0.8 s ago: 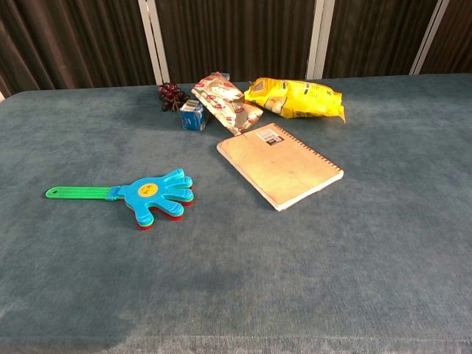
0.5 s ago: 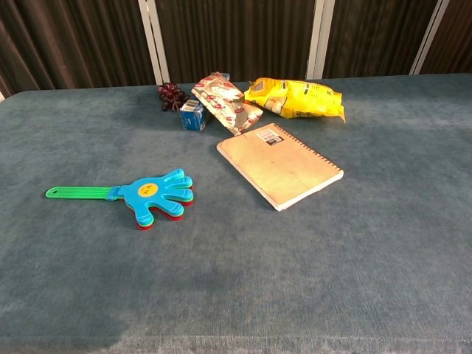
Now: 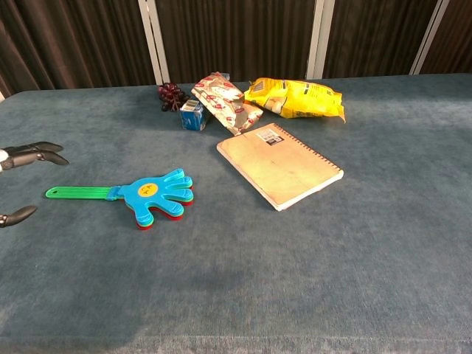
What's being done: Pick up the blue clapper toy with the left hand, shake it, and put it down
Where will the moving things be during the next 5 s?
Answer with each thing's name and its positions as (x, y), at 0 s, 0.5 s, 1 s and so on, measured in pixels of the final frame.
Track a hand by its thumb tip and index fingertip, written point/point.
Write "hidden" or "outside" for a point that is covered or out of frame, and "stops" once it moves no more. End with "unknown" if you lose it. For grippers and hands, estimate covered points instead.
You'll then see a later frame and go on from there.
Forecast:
blue hand-shaped clapper toy: (140, 195) (140, 195) (140, 195) (139, 195) (140, 180) (116, 105) (120, 131) (107, 104) (55, 50) (111, 132) (126, 166)
left robot hand: (36, 208)/(69, 163) (88, 198)/(108, 174) (110, 201)/(127, 183) (117, 201)/(123, 187) (117, 184)/(124, 173) (99, 130)/(100, 116) (97, 149)/(104, 133) (81, 127)/(87, 111) (41, 74)/(38, 62) (86, 147)/(97, 130) (100, 170)/(110, 159)

